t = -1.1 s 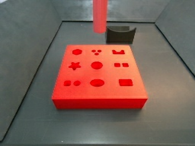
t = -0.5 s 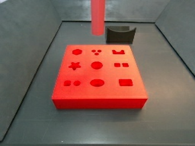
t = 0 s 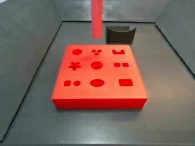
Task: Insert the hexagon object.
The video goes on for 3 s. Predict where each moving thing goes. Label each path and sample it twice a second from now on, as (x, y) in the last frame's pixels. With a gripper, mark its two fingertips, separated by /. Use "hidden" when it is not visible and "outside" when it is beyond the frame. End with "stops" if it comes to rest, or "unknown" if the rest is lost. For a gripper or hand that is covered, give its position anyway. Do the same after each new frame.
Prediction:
red hexagonal peg: (97, 9) (83, 9) (83, 15) (77, 21) (76, 27) (74, 29) (74, 34)
gripper: outside outside outside (82, 6)/(68, 6) (81, 14)/(68, 14) (79, 16)/(65, 16) (81, 25)/(68, 24)

